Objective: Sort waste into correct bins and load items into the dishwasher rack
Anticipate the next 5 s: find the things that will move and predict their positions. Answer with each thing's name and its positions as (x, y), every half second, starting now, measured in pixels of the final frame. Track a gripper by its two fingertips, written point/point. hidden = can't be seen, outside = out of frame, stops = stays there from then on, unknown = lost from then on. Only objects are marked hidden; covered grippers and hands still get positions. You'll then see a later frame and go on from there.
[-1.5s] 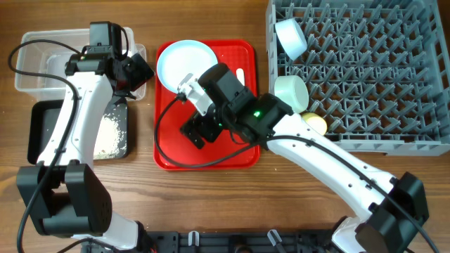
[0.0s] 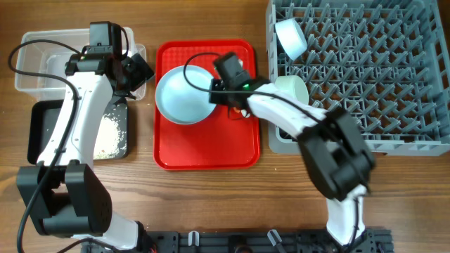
light blue plate: (186, 95) (258, 66) (329, 38) (339, 38) (333, 45) stops
orange carrot: hidden hidden (229, 91) (229, 91) (229, 91) (229, 91) (223, 96) (140, 103) (84, 126) (80, 154) (79, 154)
robot's left gripper: (118, 96)/(146, 74) (118, 96)/(146, 74) (118, 96)/(146, 74) (118, 96)/(146, 74) (156, 87)/(182, 72) (216, 94)/(240, 83) (224, 95)/(229, 93) (136, 90)/(141, 85) (79, 144)/(80, 139) (67, 151)/(76, 118) (126, 100)/(158, 82)
robot's right gripper: (219, 90)/(219, 90) (351, 34)/(351, 34) (366, 28)/(367, 28) (328, 32)/(363, 22) (328, 40)/(382, 32) (311, 81)/(357, 70) (306, 86)/(348, 76) (306, 87)/(348, 76) (292, 87)/(330, 77) (240, 69)/(266, 58) (228, 94)/(250, 92)

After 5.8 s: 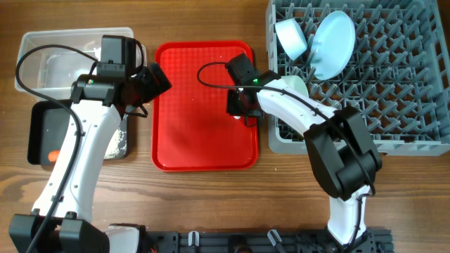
white plastic spoon: (239, 96) (239, 69) hidden hidden (343, 108) stops
robot's left gripper: (133, 100)/(164, 81) (133, 100)/(164, 81) (133, 100)/(164, 81) (133, 100)/(164, 81) (133, 100)/(164, 81) (134, 100)/(164, 81) (134, 100)/(164, 81) (134, 100)/(164, 81) (122, 95)/(155, 74) (98, 116)/(126, 101) (103, 131)/(129, 122)
robot's right gripper: (233, 110)/(241, 111) (237, 89)/(238, 89) (352, 91)/(353, 93) (326, 102)/(327, 103) (337, 60)/(348, 85) (399, 121)/(432, 150) (332, 118)/(372, 119) (319, 129)/(356, 127) stops

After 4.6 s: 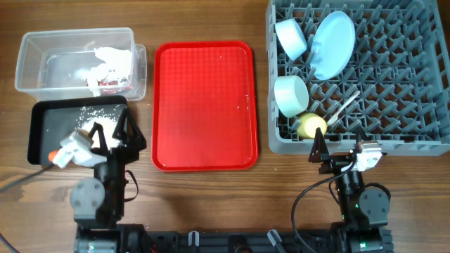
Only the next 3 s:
robot's left gripper: (99, 123)/(126, 110) (102, 132)/(129, 122) (112, 139)/(137, 127) stops

